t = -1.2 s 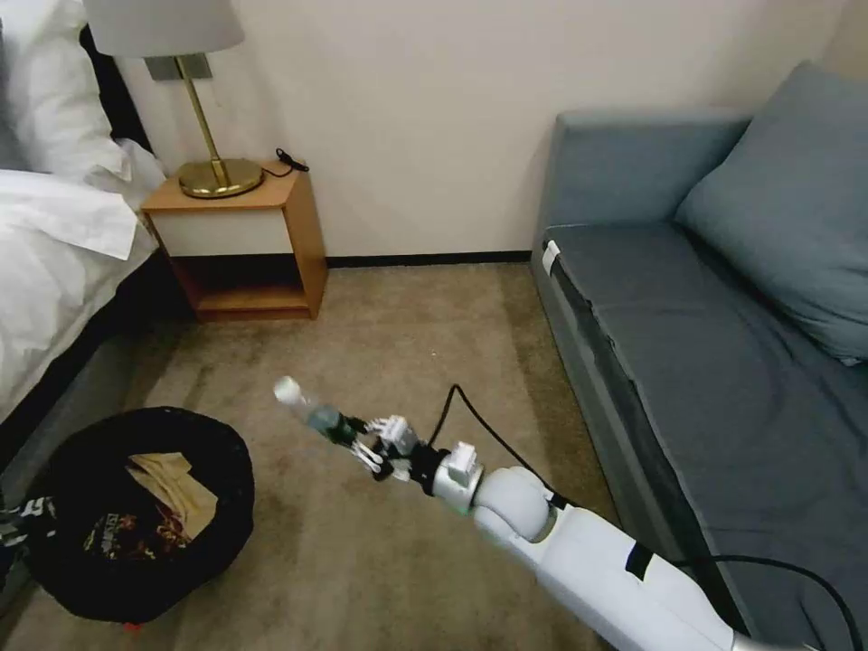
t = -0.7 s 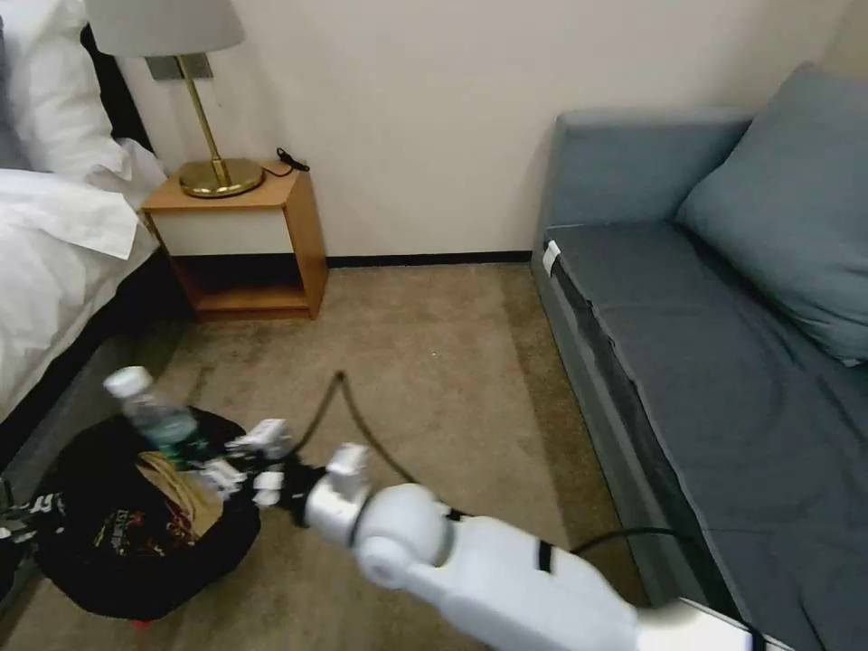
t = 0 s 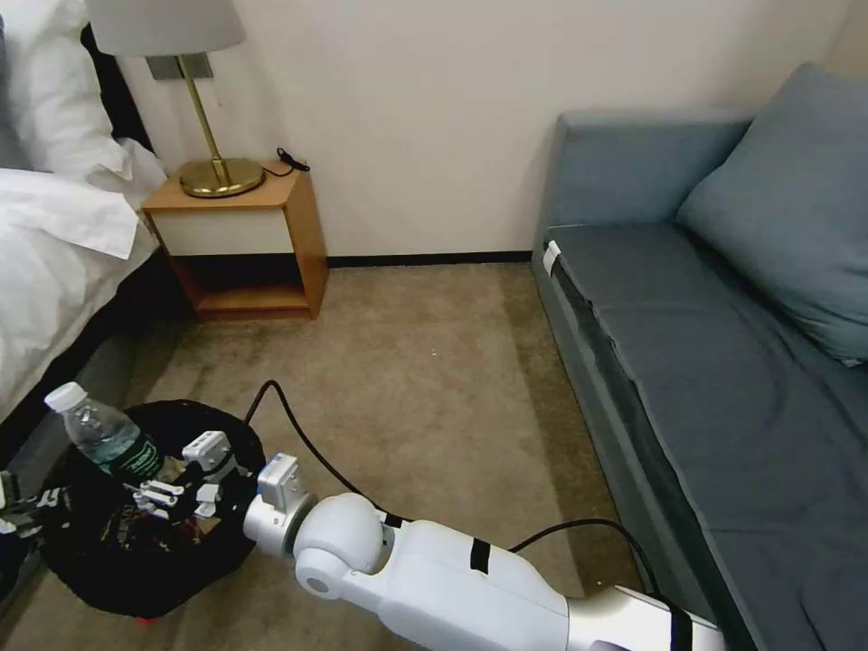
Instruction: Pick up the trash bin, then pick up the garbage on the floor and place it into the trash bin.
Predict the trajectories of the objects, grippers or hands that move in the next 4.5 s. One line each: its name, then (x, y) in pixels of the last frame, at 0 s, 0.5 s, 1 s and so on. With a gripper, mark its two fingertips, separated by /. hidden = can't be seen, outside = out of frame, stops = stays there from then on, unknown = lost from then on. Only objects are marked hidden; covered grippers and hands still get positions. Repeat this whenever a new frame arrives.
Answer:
clear plastic bottle with green label: (111, 439) (171, 489) (201, 521) (190, 524) (164, 537) (152, 546) (155, 555) (160, 560) (160, 560) hidden
trash bin with black liner: (152, 510) (157, 511) (165, 510) (177, 505) (169, 511) (157, 520) (151, 531) (148, 538) stops
robot's left gripper: (68, 475)/(73, 473) (69, 475)/(75, 473) (85, 478)/(89, 476) (94, 492)/(98, 490) (75, 504)/(78, 501) (58, 522)/(62, 519) (57, 543)/(85, 517) outside/(58, 487) (78, 425)/(169, 408) (164, 436)/(245, 430)
robot's right gripper: (152, 444)/(116, 472) (187, 432)/(117, 491) (294, 382)/(235, 430) (518, 391)/(455, 413) (652, 444)/(577, 449) stops

